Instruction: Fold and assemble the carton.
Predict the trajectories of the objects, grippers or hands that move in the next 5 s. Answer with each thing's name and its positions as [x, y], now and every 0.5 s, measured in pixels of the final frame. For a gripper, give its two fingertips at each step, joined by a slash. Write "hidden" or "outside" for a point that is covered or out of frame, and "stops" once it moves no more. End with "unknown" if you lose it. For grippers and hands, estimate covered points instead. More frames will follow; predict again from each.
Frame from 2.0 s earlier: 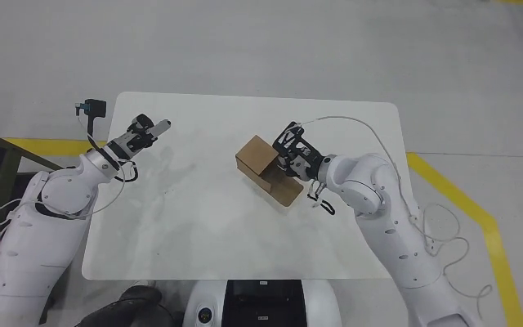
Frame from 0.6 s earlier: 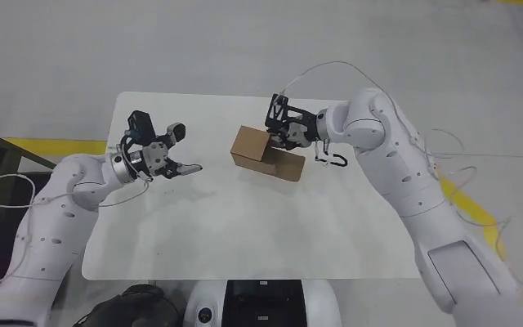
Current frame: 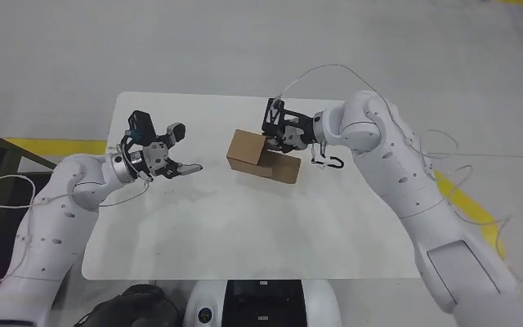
brown cardboard carton: [261, 158] [261, 155] [252, 163] [252, 164] [252, 165] [253, 166] [254, 165] [255, 167] [252, 173] [249, 180] [246, 186]
robot's left gripper: [184, 127]/[202, 171] [205, 143]/[217, 190] [215, 142]/[224, 189] [223, 146]/[229, 194] [227, 147]/[231, 196] [233, 151]/[236, 193] [235, 153]/[237, 189] [235, 156]/[237, 189] [233, 159]/[235, 197] [242, 169]/[244, 204] [237, 161]/[240, 193]
robot's right gripper: [266, 141]/[266, 141] [263, 138]/[263, 138] [254, 145]/[254, 145] [252, 147]/[252, 147] [251, 149]/[251, 148] [250, 150]/[250, 150] [251, 156]/[249, 143] [265, 168]/[260, 117] [288, 168]/[286, 117] [297, 197]/[293, 145] [289, 206]/[290, 161]

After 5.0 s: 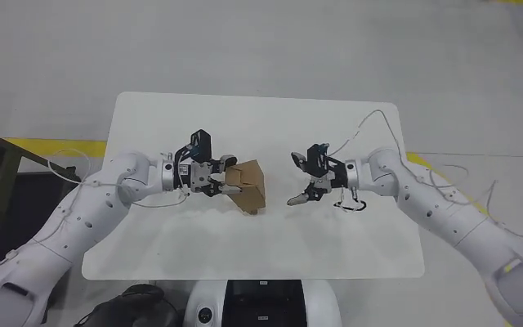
brown cardboard carton: [246, 186] [246, 186] [248, 186] [252, 181] [259, 173] [261, 173] [265, 176] [267, 178] [266, 178] [265, 177] [259, 170]
robot's left gripper: [237, 161]/[240, 193] [236, 161]/[239, 192] [237, 160]/[240, 192] [232, 156]/[235, 197] [225, 150]/[233, 200] [233, 147]/[248, 195] [239, 152]/[252, 200] [242, 154]/[253, 203] [247, 159]/[255, 203] [248, 160]/[256, 198] [240, 156]/[247, 188]
robot's right gripper: [289, 206]/[290, 161] [268, 200]/[271, 160] [252, 185]/[254, 162] [258, 168]/[258, 168] [269, 158]/[269, 158] [264, 164]/[264, 163] [272, 165]/[272, 164] [272, 167]/[273, 167] [270, 168]/[270, 168] [268, 170]/[272, 162] [279, 175]/[297, 139]

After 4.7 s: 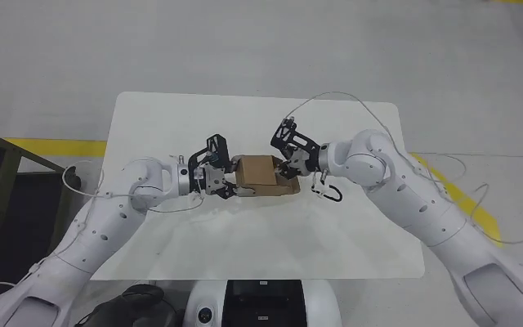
brown cardboard carton: [265, 177] [256, 165] [259, 169] [262, 173] [263, 175] [264, 178] [268, 188] [267, 185] [265, 180] [264, 176] [262, 181]
robot's left gripper: [246, 160]/[254, 194] [235, 152]/[242, 183] [238, 152]/[246, 184] [244, 159]/[250, 191] [247, 161]/[251, 193] [243, 162]/[246, 194] [249, 172]/[250, 206] [247, 168]/[248, 202] [245, 163]/[247, 196] [244, 160]/[246, 192] [241, 163]/[245, 200]
robot's right gripper: [266, 176]/[281, 151] [292, 174]/[306, 138] [280, 185]/[296, 142] [275, 185]/[296, 142] [265, 191]/[284, 143] [291, 176]/[311, 135] [288, 152]/[311, 122] [278, 159]/[294, 124] [281, 170]/[294, 128] [278, 175]/[291, 130] [300, 164]/[316, 124]

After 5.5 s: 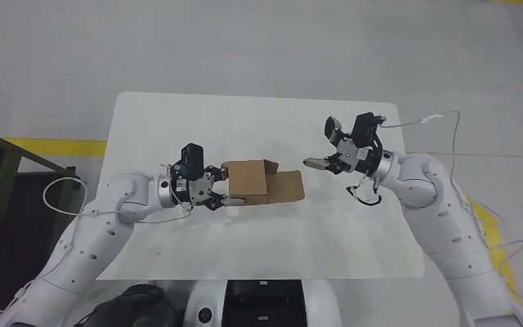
brown cardboard carton: [261, 184] [260, 207] [259, 213] [259, 213] [260, 212] [264, 204] [261, 196] [257, 194] stops
robot's left gripper: [240, 166]/[245, 204] [242, 170]/[246, 197] [230, 169]/[233, 182] [213, 147]/[222, 199] [210, 148]/[219, 200] [221, 167]/[225, 219] [231, 174]/[231, 226] [236, 171]/[234, 224] [239, 177]/[239, 212] [236, 176]/[236, 209] [236, 183]/[235, 218]
robot's right gripper: [305, 165]/[322, 125] [299, 162]/[322, 126] [287, 190]/[304, 148] [271, 216]/[282, 173] [265, 204]/[268, 192] [270, 185]/[270, 185] [264, 180]/[264, 180] [258, 178]/[258, 178] [256, 177]/[256, 176] [259, 182]/[269, 156] [274, 172]/[292, 140]

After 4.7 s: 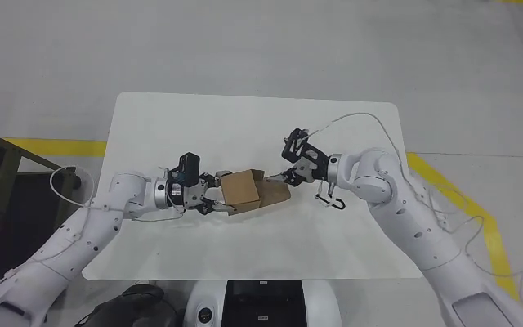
robot's left gripper: [234, 177]/[235, 210] [236, 182]/[235, 217] [234, 178]/[234, 213] [234, 175]/[234, 210] [231, 173]/[232, 208] [231, 178]/[230, 214] [231, 180]/[230, 217] [230, 179]/[229, 217] [230, 180]/[229, 218] [233, 183]/[231, 220] [232, 179]/[232, 215]
robot's right gripper: [268, 183]/[285, 145] [268, 170]/[278, 149] [258, 175]/[258, 174] [251, 184]/[251, 184] [262, 175]/[262, 175] [287, 171]/[287, 171] [286, 170]/[286, 170] [297, 167]/[297, 167] [291, 180]/[292, 184] [276, 185]/[275, 189] [273, 187]/[271, 189]

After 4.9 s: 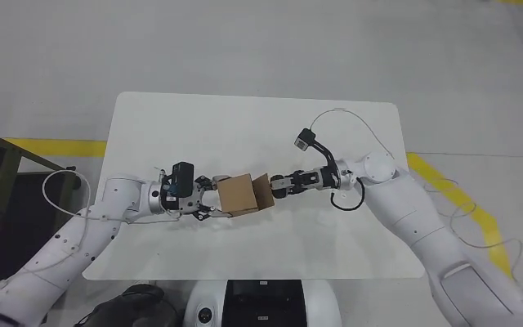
robot's left gripper: [232, 180]/[232, 216] [233, 178]/[234, 213] [234, 177]/[235, 213] [234, 178]/[234, 214] [233, 178]/[234, 214] [232, 178]/[233, 214] [232, 177]/[234, 213] [233, 178]/[235, 213] [235, 178]/[236, 214] [236, 175]/[239, 211] [238, 175]/[241, 210]
robot's right gripper: [272, 186]/[270, 188] [272, 184]/[269, 186] [272, 184]/[270, 187] [269, 184]/[268, 187] [266, 186]/[265, 187] [267, 186]/[266, 187] [267, 188]/[267, 190] [266, 188]/[266, 190] [263, 185]/[264, 186] [261, 184]/[263, 185] [262, 179]/[264, 180]

